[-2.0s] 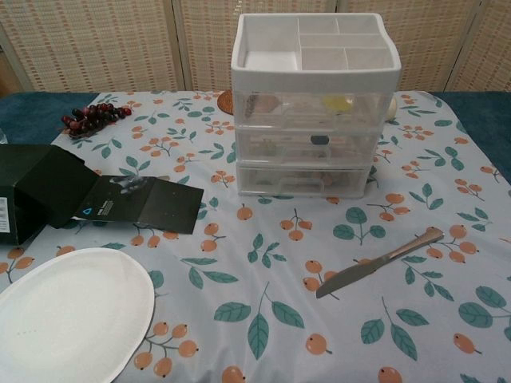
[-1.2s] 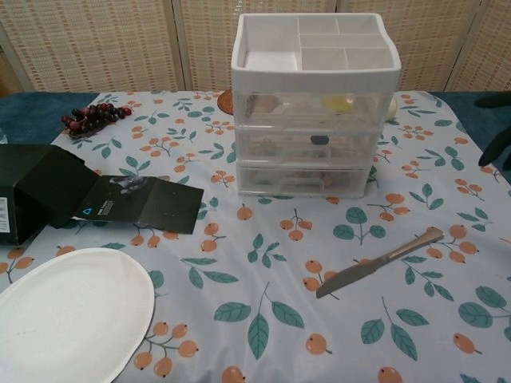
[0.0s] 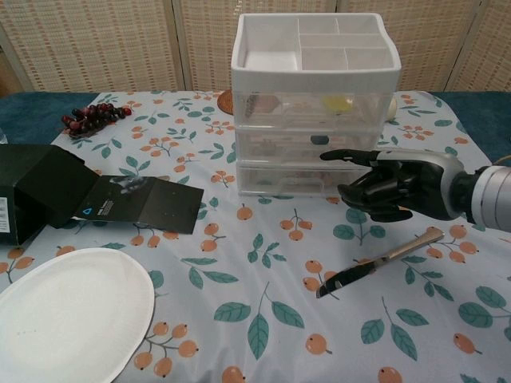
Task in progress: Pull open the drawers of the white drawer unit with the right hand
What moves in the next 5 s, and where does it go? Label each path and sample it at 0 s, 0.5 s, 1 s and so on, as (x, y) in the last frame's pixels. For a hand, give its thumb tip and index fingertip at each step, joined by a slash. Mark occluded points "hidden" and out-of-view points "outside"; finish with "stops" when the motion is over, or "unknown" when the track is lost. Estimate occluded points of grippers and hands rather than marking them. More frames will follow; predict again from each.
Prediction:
clear plastic drawer: (306, 134) (306, 134) (305, 134) (303, 133) (303, 133) (302, 140) (302, 147) (302, 147) (302, 147) (302, 147) (302, 156)
small black bottle: (319, 136) (319, 136) (319, 136) (317, 136) (317, 136) (316, 143) (317, 148) (317, 148) (317, 148) (317, 148) (318, 155)
right hand: (374, 218)/(322, 157) (344, 215)/(296, 158) (333, 214)/(287, 160) (325, 213)/(280, 160) (325, 212)/(280, 160) (326, 218)/(275, 168) (333, 231)/(277, 183) (363, 232)/(295, 168) (417, 189)/(345, 128) (408, 191)/(337, 141) (403, 201)/(327, 171)

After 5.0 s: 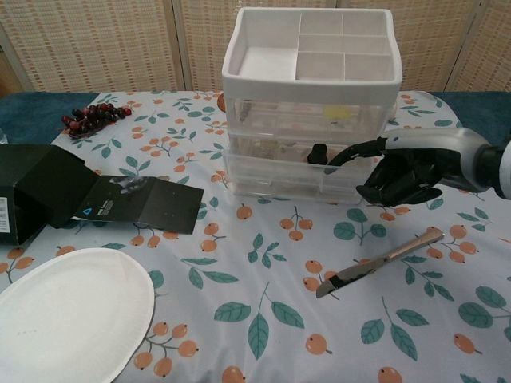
clear plastic drawer: (302, 156) (302, 171) (301, 185) stops
small black bottle: (318, 155) (318, 172) (319, 188) (321, 190) stops
right hand: (403, 201)/(327, 171) (416, 217)/(327, 187) (427, 236)/(331, 202) (415, 216)/(332, 173) (382, 167)/(327, 109) (360, 171)/(303, 134) (343, 181)/(290, 154) (345, 191)/(300, 170) (340, 199)/(304, 184) (338, 196)/(309, 185) (331, 196)/(314, 190)

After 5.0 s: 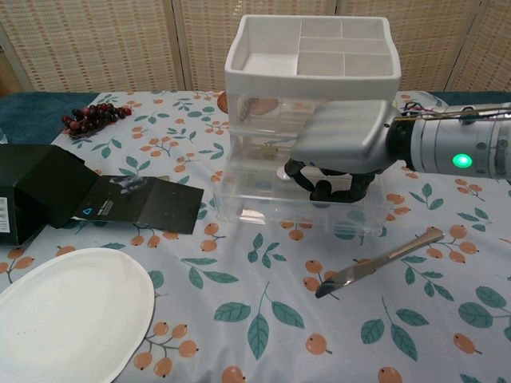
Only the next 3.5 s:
small black bottle: (321, 193) (320, 185) (310, 162) (313, 194) (322, 246) (335, 257) (347, 264) (347, 262)
right hand: (331, 196)/(314, 190) (330, 189)/(313, 181) (321, 167)/(302, 155) (325, 200)/(303, 187) (336, 250)/(312, 240) (344, 255)/(315, 245) (342, 242)/(290, 227) outside

